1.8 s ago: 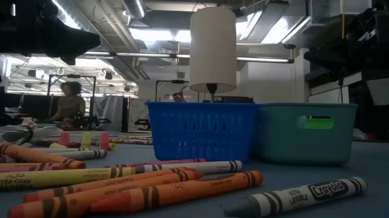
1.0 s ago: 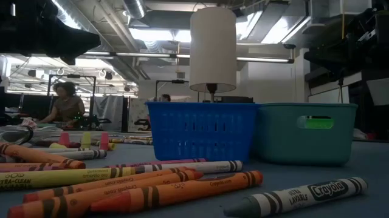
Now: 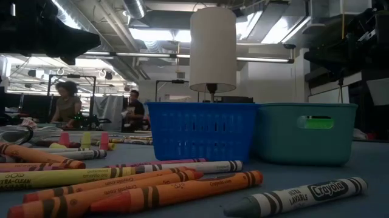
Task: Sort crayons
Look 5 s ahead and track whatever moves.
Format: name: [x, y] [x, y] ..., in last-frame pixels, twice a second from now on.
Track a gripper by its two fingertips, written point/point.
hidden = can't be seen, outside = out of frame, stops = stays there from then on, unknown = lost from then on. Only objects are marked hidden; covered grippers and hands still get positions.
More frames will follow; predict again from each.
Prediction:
robot's right gripper: [306, 54]/[306, 54] [306, 44]/[304, 49] [302, 24]/[303, 33] [285, 53]/[292, 55] [275, 100]/[280, 102] [274, 130]/[277, 132] [275, 136]/[277, 137] [279, 139]/[280, 139] [284, 141]/[285, 141] stops

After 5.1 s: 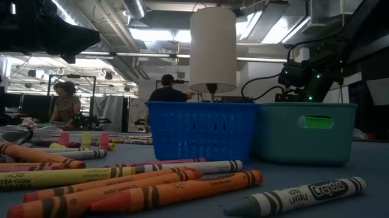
robot's left gripper: [100, 38]/[98, 34] [100, 38]/[98, 34] [100, 39]/[98, 34] [100, 38]/[98, 34] [100, 38]/[98, 34] [101, 39]/[100, 35] [112, 48]/[112, 45] [144, 53]/[146, 51] [154, 106]/[154, 106] [141, 131]/[140, 132] [132, 138]/[131, 139]
robot's right gripper: [286, 139]/[286, 139] [285, 120]/[285, 120] [275, 104]/[275, 105] [278, 106]/[277, 107] [274, 103]/[271, 105] [259, 100]/[257, 101] [256, 98]/[254, 99] stops

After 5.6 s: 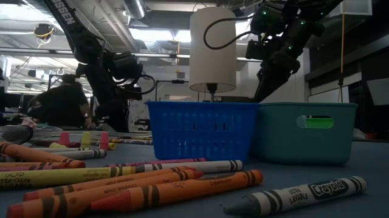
yellow crayon: [137, 139] [138, 137] [139, 134] hidden [199, 54] [198, 48] [197, 41] [196, 39] [198, 38] hidden hidden
robot's left gripper: [129, 139]/[129, 140] [129, 139]/[129, 139] [139, 133]/[139, 133] [171, 104]/[171, 104] [195, 58]/[195, 58] [198, 41]/[197, 40] [198, 38]/[198, 37] [198, 38]/[198, 38] [198, 39]/[198, 38] [197, 54]/[197, 51] [197, 57]/[196, 54]
robot's right gripper: [256, 99]/[254, 99] [256, 99]/[254, 99] [256, 99]/[254, 99] [242, 88]/[241, 90] [218, 59]/[217, 63] [208, 28]/[207, 34] [199, 22]/[198, 28] [198, 19]/[197, 23] [198, 22]/[198, 23] [220, 46]/[220, 46] [290, 88]/[289, 89]

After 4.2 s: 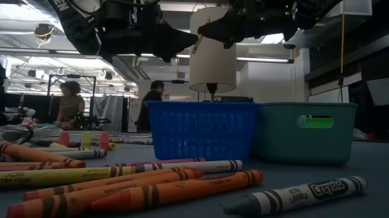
teal plastic bin: [303, 134] [303, 134] [303, 134] [303, 134] [303, 134] [303, 134] [304, 134] [311, 133] stops
yellow crayon: [199, 38] hidden hidden hidden hidden hidden hidden hidden hidden [333, 122] [333, 122]
robot's left gripper: [198, 41]/[197, 38] [197, 57]/[196, 54] stops
robot's right gripper: [199, 25]/[199, 26] [250, 63]/[250, 64] [287, 88]/[286, 89] [283, 92]/[282, 93] [277, 100]/[277, 99] [276, 128]/[276, 128] [270, 135]/[269, 136] [269, 142]/[268, 141] stops

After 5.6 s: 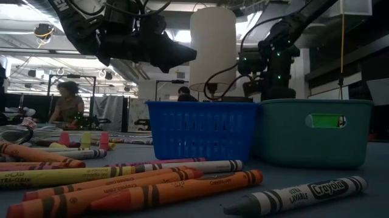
robot's right gripper: [270, 127]/[270, 127] [257, 112]/[257, 112] [241, 104]/[241, 104] [231, 99]/[230, 99] [224, 97]/[222, 96] [226, 103]/[225, 103] [226, 116]/[225, 115] [229, 122]/[228, 121] [224, 118]/[223, 117] [226, 120]/[226, 119] [222, 133]/[222, 132]

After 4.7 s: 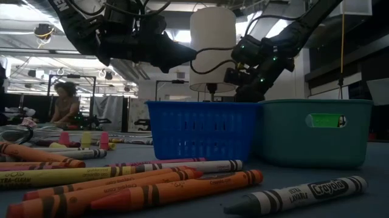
robot's left gripper: [197, 57]/[196, 54] [197, 57]/[196, 54] [197, 57]/[196, 54] [197, 57]/[196, 54] [197, 57]/[196, 54] [197, 57]/[196, 54] [197, 57]/[196, 54] [197, 57]/[196, 54] [197, 57]/[196, 54] [189, 70]/[189, 66] [157, 101]/[156, 98]
robot's right gripper: [226, 121]/[225, 121] [221, 138]/[221, 137] [222, 144]/[222, 143] [222, 144]/[222, 144] [223, 133]/[223, 133] [231, 114]/[231, 114] [245, 113]/[245, 114] [245, 111]/[245, 111] [239, 97]/[239, 97] [234, 92]/[234, 92] [228, 90]/[225, 90]

